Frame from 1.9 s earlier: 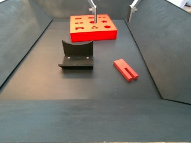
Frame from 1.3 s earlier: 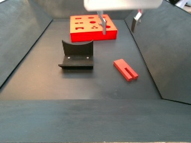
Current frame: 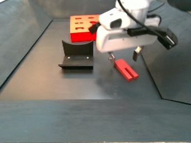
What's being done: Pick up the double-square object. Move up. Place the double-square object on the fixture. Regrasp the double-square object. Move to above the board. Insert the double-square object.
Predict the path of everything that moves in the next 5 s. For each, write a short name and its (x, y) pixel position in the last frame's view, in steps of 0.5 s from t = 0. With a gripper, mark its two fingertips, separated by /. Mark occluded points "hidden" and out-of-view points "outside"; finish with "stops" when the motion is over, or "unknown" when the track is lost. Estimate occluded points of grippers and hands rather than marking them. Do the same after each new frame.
red double-square peg: (126, 70) (130, 70) (132, 69) (134, 67) (135, 59) (136, 52) (141, 38) (140, 26) (131, 21) (118, 21) (105, 21)
gripper: (114, 65)/(133, 61) (119, 67)/(130, 64) (122, 65)/(130, 64) (123, 64)/(132, 62) (124, 57)/(133, 56) (125, 48)/(135, 47) (128, 36)/(138, 34) (132, 20)/(143, 19) (120, 17)/(132, 18) (109, 16)/(120, 17) (97, 17)/(109, 18)

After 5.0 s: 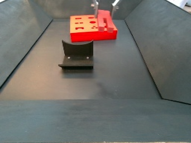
red double-square peg: (105, 21) (96, 20) (88, 19) (80, 19) (78, 30) (78, 41) (77, 50) (77, 52) stops
gripper: (97, 17)/(109, 18) (89, 14)/(100, 15) (82, 13)/(93, 14) (74, 12)/(85, 13) (73, 22)/(83, 22) (72, 40)/(82, 39) (72, 46)/(82, 46) (65, 41)/(86, 41) (62, 25)/(86, 25) (61, 8)/(86, 7) (62, 5)/(87, 3)

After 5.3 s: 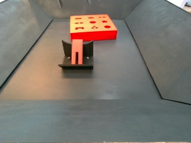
red double-square peg: (77, 52) (77, 52) (77, 52) (77, 52) (77, 52) (77, 52) (77, 52) (76, 45) (73, 33) (71, 22) hidden
gripper: (62, 5)/(87, 3) (62, 7)/(87, 4) (62, 6)/(88, 4) (62, 4)/(89, 3) (62, 4)/(89, 2) (66, 24)/(91, 21) (68, 39)/(90, 37) (68, 49)/(89, 47) (72, 40)/(83, 40) (66, 20)/(78, 20) outside

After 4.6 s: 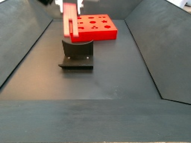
red double-square peg: (70, 20) hidden hidden hidden hidden hidden hidden hidden hidden (80, 0) (74, 4)
gripper: (65, 16)/(78, 17) outside outside outside outside outside outside outside outside outside outside

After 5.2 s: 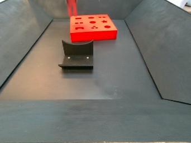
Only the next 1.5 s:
red double-square peg: (72, 5) (75, 13) (78, 13) (78, 16)
gripper: (67, 2)/(75, 1) (69, 11)/(77, 10) (74, 11)/(81, 10) (73, 14)/(81, 14)

